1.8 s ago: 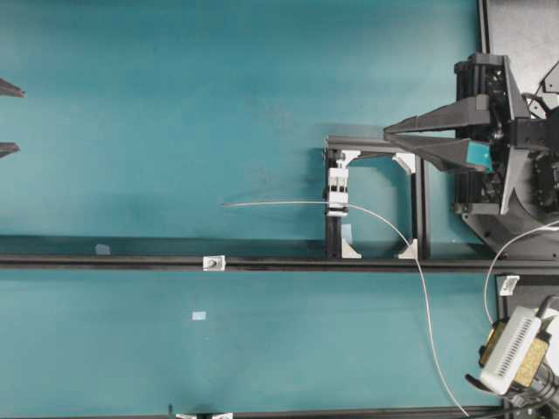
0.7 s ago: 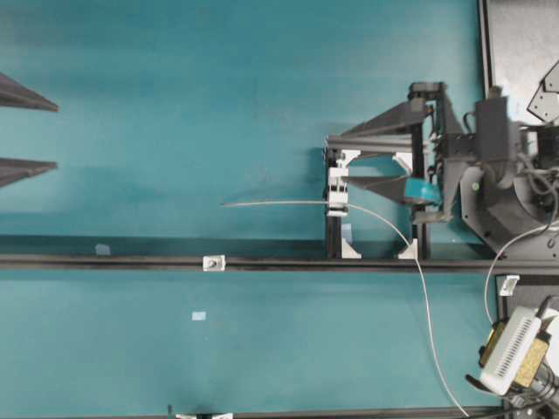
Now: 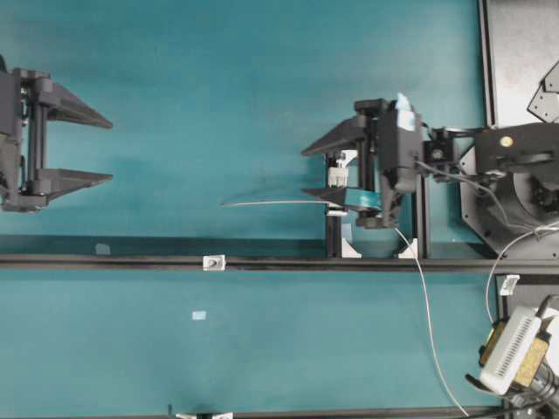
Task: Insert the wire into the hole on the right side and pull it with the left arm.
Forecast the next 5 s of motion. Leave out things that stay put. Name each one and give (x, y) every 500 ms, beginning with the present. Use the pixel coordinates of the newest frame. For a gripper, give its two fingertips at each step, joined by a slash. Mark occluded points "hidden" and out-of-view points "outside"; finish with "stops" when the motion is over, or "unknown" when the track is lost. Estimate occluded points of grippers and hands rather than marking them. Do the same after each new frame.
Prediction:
thin white wire: (398, 232) (398, 232) (398, 232) (398, 232) (398, 232) (397, 231) (396, 229) (384, 236) (372, 244) (377, 246) (373, 254)
robot's left gripper: (112, 126)/(111, 181) (127, 130)/(126, 184) (131, 131)/(130, 184) (131, 131)/(131, 184) (131, 131)/(130, 184) (131, 131)/(131, 184) (131, 131)/(131, 184) (131, 131)/(131, 184) (137, 129)/(137, 183) (140, 153)/(135, 209) (156, 198)/(144, 252)
robot's right gripper: (308, 195)/(310, 151) (285, 201)/(288, 159) (269, 207)/(272, 166) (261, 209)/(264, 169) (258, 204)/(261, 173) (260, 190)/(260, 188) (260, 190)/(260, 188) (266, 181)/(266, 179) (271, 177)/(271, 175) (275, 194)/(275, 192) (282, 222)/(282, 220)

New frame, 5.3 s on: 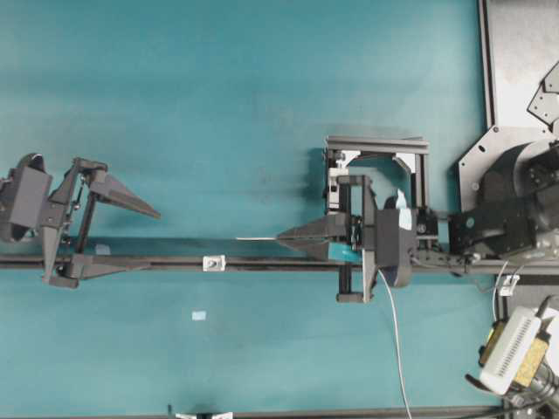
thin white wire: (371, 263) (365, 285) (358, 285) (357, 285) (357, 286) (356, 287) (354, 287) (348, 287) (330, 288) (318, 286) (316, 286)
robot's left gripper: (158, 213)/(146, 266) (172, 235)/(158, 286) (178, 238)/(165, 289) (182, 240)/(169, 291) (182, 240)/(169, 290) (182, 240)/(169, 291) (185, 241)/(172, 292) (186, 242)/(173, 292) (186, 242)/(173, 292) (186, 240)/(173, 289) (190, 246)/(181, 286)
robot's right gripper: (284, 239)/(285, 237) (281, 267)/(281, 265) (278, 260)/(278, 259) (277, 263)/(277, 261) (274, 264)/(275, 262) (274, 267)/(274, 265) (272, 268)/(272, 266) (265, 265)/(265, 263) (249, 259)/(249, 257) (231, 263)/(232, 261) (230, 263)/(230, 261)

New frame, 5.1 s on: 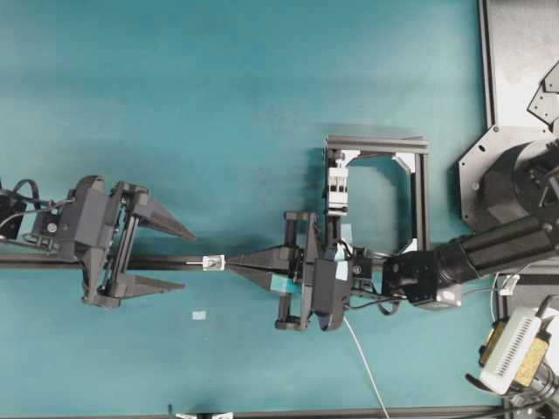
thin white wire: (315, 286) (315, 286) (315, 286) (315, 286) (314, 286) (308, 292) (280, 291) (269, 287) (265, 285) (267, 287) (269, 289)
robot's left gripper: (191, 246)/(182, 282) (192, 249)/(185, 279) (191, 265)/(191, 265) (191, 263)/(191, 263) (190, 263)/(190, 263) (186, 263)/(186, 263) (127, 255)/(127, 255) (90, 249)/(90, 249) (60, 247)/(60, 247) (55, 245)/(55, 247) (65, 213)/(48, 273)
robot's right gripper: (230, 263)/(230, 261) (230, 263)/(230, 261) (230, 263)/(231, 261) (230, 263)/(230, 262) (229, 277)/(232, 250) (238, 284)/(242, 243) (242, 283)/(246, 241) stops

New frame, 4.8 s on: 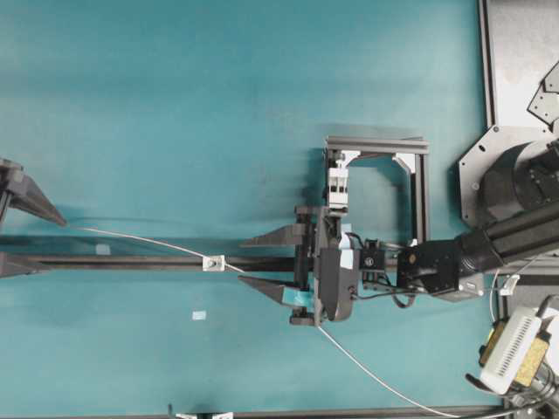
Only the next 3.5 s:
robot's left gripper: (62, 228)/(51, 263) (66, 204)/(51, 263) (60, 178)/(46, 239) (62, 148)/(54, 211) (62, 143)/(56, 205) stops
robot's right gripper: (243, 282)/(247, 241) (246, 281)/(250, 239) (258, 253)/(264, 212) (264, 226)/(272, 185) (264, 211)/(274, 170) (269, 208)/(279, 168) stops

